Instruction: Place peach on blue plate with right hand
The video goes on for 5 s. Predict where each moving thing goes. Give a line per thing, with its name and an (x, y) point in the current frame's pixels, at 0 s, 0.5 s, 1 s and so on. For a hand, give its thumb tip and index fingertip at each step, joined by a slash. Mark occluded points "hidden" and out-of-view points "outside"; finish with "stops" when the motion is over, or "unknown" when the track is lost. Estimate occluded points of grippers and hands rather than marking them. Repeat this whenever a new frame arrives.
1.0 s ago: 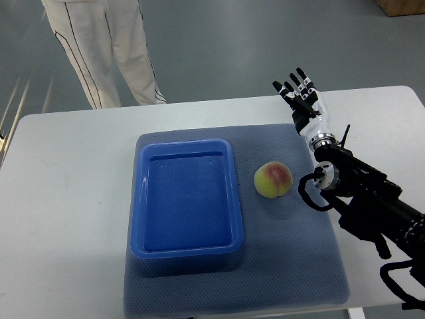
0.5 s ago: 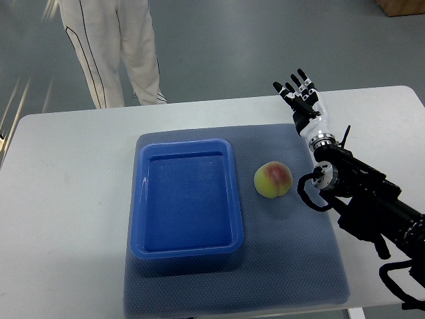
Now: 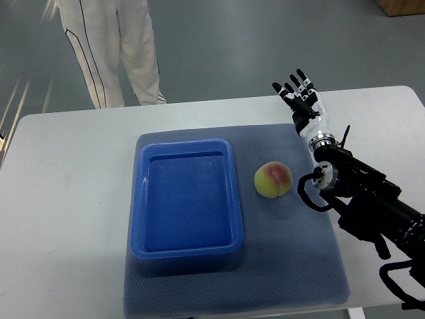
yellow-red peach: (273, 179) (273, 179) (273, 179) (273, 179) (273, 179) (273, 179) (273, 179) (273, 179) (273, 179) (252, 163) (202, 168)
right robot hand: (274, 84)/(299, 70) (274, 87)/(298, 73) (276, 83)/(300, 59) (287, 92)/(295, 47) (300, 143)/(271, 97) (305, 168)/(262, 135) (299, 182)/(253, 156) (291, 193)/(247, 169) (286, 194)/(248, 174) (265, 177)/(229, 160) (216, 183)/(177, 166)

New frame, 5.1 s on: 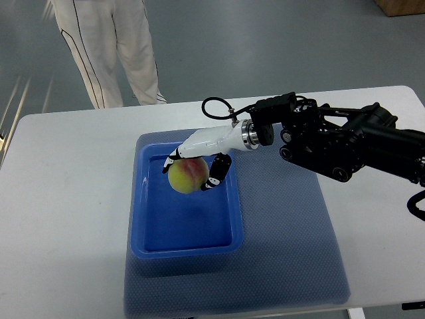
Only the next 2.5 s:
yellow-red peach: (188, 174) (188, 194) (188, 200) stops
right robot hand: (203, 189)/(163, 171) (204, 207)/(165, 190) (202, 203)/(160, 175) (214, 143)/(195, 102) (251, 89)/(262, 49) (280, 92)/(301, 68)

